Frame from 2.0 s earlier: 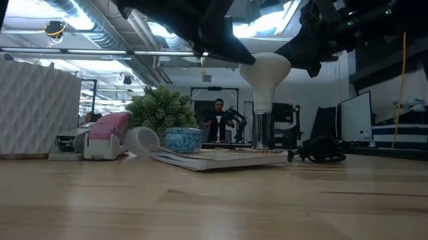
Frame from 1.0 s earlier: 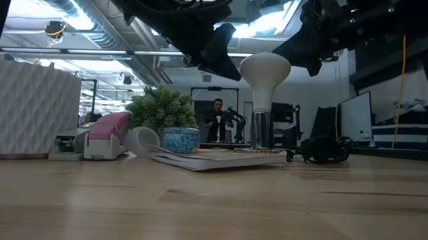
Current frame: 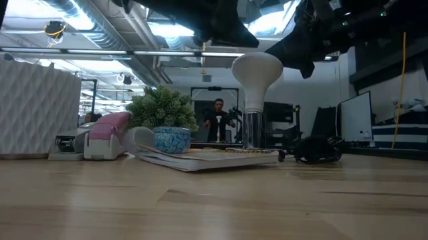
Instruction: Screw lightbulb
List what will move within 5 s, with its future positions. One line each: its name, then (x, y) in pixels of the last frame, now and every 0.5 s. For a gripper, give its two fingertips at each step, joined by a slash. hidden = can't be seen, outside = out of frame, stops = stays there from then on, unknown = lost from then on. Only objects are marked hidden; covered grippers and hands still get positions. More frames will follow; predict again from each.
white light bulb: (256, 78) (255, 78) (254, 78) (253, 77) (253, 76) (252, 76) (248, 75) (247, 75) stops
chrome lamp socket: (253, 133) (250, 133) (247, 133) stops
spiral notebook: (208, 159) (204, 160) (200, 160) stops
coiled black power cord: (316, 150) (313, 150) (310, 150) stops
robot's left gripper: (257, 43)/(257, 43) (255, 48)/(255, 48) (255, 41)/(255, 41) (244, 54)/(244, 54) (243, 55)/(243, 55) (243, 56)/(243, 56) (234, 54)/(234, 54) (233, 55)/(233, 55) (233, 57)/(233, 57) (232, 60)/(232, 60) (231, 61)/(231, 61)
robot's right gripper: (266, 60)/(266, 67) (266, 59)/(265, 66) (265, 57)/(265, 64) (266, 57)/(265, 64) (265, 53)/(265, 61) (271, 67)/(272, 73) (269, 68)/(271, 73) (270, 67)/(271, 73) (268, 61)/(269, 68) stops

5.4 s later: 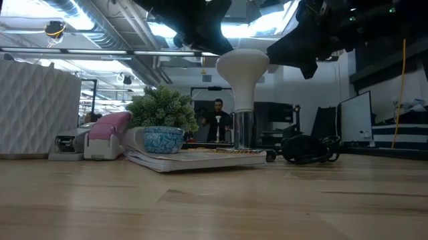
robot's right gripper: (268, 53)/(267, 62) (269, 41)/(269, 49) (267, 51)/(269, 56) (263, 55)/(264, 60) (263, 62)/(263, 63) (261, 65)/(261, 65) (263, 61)/(263, 61) (265, 52)/(265, 52) (258, 43)/(258, 43) (255, 54)/(255, 55) (255, 57)/(255, 57)

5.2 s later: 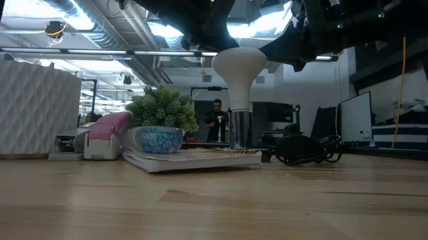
robot's left gripper: (242, 52)/(242, 52) (244, 36)/(244, 36) (222, 29)/(222, 29) (216, 45)/(216, 45) (218, 50)/(218, 50) (217, 55)/(217, 55) (217, 61)/(217, 61) (213, 54)/(213, 54) (212, 47)/(212, 47) stops

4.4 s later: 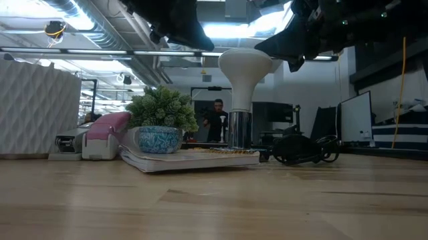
robot's left gripper: (212, 47)/(213, 47) (213, 47)/(213, 47) (215, 43)/(215, 43) (230, 56)/(230, 56) (233, 50)/(233, 50) (231, 49)/(231, 49) (228, 50)/(228, 50) (235, 40)/(235, 40) (232, 54)/(232, 54) (228, 57)/(228, 57) (227, 58)/(227, 58)
robot's right gripper: (256, 53)/(256, 53) (256, 53)/(256, 53) (256, 53)/(256, 53) (256, 53)/(256, 53) (256, 53)/(256, 53) (257, 52)/(257, 52) (257, 50)/(257, 51) (257, 48)/(257, 49) (255, 47)/(255, 47) (253, 44)/(253, 45) (255, 54)/(255, 54)

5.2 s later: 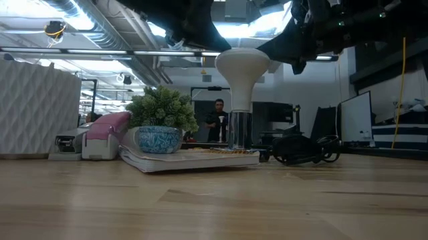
robot's left gripper: (228, 58)/(228, 58) (229, 56)/(229, 56) (229, 56)/(229, 56) (224, 58)/(224, 58) (226, 57)/(226, 57) (232, 43)/(232, 43) (231, 23)/(231, 23) (217, 37)/(217, 37) (218, 56)/(218, 56) (212, 65)/(212, 65) (210, 65)/(210, 65)

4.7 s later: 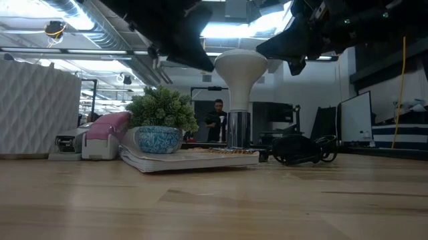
robot's left gripper: (212, 68)/(212, 68) (207, 51)/(207, 51) (222, 38)/(222, 38) (221, 48)/(221, 48) (217, 55)/(217, 55) (218, 58)/(218, 58) (229, 46)/(229, 46) (229, 53)/(229, 53) (230, 53)/(230, 53) (229, 53)/(229, 53) (227, 56)/(227, 56)
robot's right gripper: (258, 55)/(258, 56) (258, 55)/(258, 56) (257, 55)/(257, 55) (257, 55)/(257, 55) (258, 53)/(258, 54) (258, 54)/(258, 54) (258, 53)/(258, 54) (255, 46)/(255, 46) (256, 58)/(257, 59) (258, 67)/(258, 67) (257, 63)/(257, 63)

